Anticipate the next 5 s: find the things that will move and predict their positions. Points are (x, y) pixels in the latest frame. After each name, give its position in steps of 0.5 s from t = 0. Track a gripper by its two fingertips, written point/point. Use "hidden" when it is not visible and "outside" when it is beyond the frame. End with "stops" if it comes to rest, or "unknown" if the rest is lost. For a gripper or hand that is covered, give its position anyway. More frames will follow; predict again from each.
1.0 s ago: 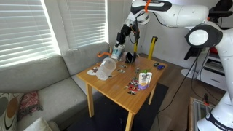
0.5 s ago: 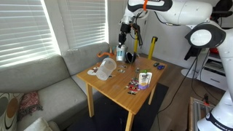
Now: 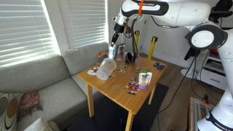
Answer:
metal can with blue label: (112, 52) (112, 56) (112, 57) stops
clear plastic container: (106, 69) (106, 69) (106, 69) (106, 69) (106, 69) (106, 69) (106, 69) (107, 70) (106, 68) (108, 64) (115, 63)
gripper: (112, 47)/(112, 47) (112, 52)/(112, 52) (113, 54)/(112, 55) (113, 47)/(112, 49) (112, 47)/(110, 47) (113, 56)/(110, 55) (115, 60)/(112, 60) (113, 64)/(112, 64) (112, 63)/(112, 63) (114, 59)/(114, 59) (126, 57)/(126, 57)

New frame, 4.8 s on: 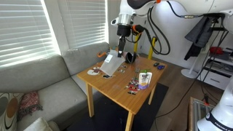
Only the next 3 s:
clear plastic container: (112, 63) (120, 64) (122, 66) (120, 67) (118, 68) stops
gripper: (120, 57)/(120, 57) (128, 57)/(129, 57) (128, 59)/(128, 59) (125, 61)/(125, 62) (120, 57)/(123, 61) (115, 43)/(119, 49) (115, 36)/(115, 39)

